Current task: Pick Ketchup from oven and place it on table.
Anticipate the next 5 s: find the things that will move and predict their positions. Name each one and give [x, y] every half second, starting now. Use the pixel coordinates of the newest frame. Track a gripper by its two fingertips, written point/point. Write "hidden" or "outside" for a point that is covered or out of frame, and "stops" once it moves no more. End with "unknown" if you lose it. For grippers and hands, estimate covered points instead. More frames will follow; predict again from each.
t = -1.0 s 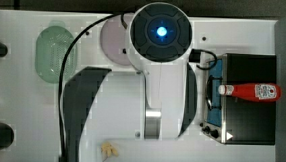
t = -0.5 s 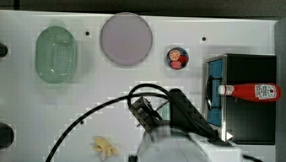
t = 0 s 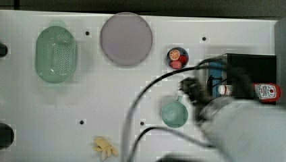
red ketchup bottle: [252, 92] [252, 92] [252, 92] [252, 92] [252, 93] [251, 94] [252, 90] [261, 83] hidden hidden hidden
gripper: [204, 121]/[187, 90] [241, 117]/[235, 89] [268, 112]/[266, 85] [263, 102]/[263, 77] [259, 107]/[262, 85] [259, 104]/[261, 88] [259, 101]/[261, 85] [274, 98]/[272, 78] [252, 86]/[246, 64] [178, 73]/[167, 54] [138, 77]/[125, 63]

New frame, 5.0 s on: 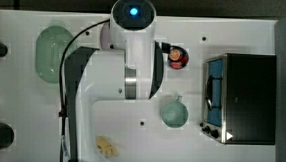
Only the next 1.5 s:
gripper: [138, 75]/[126, 62] [153, 88]/[143, 76] [159, 96]/[152, 84] [158, 96]/[147, 80]

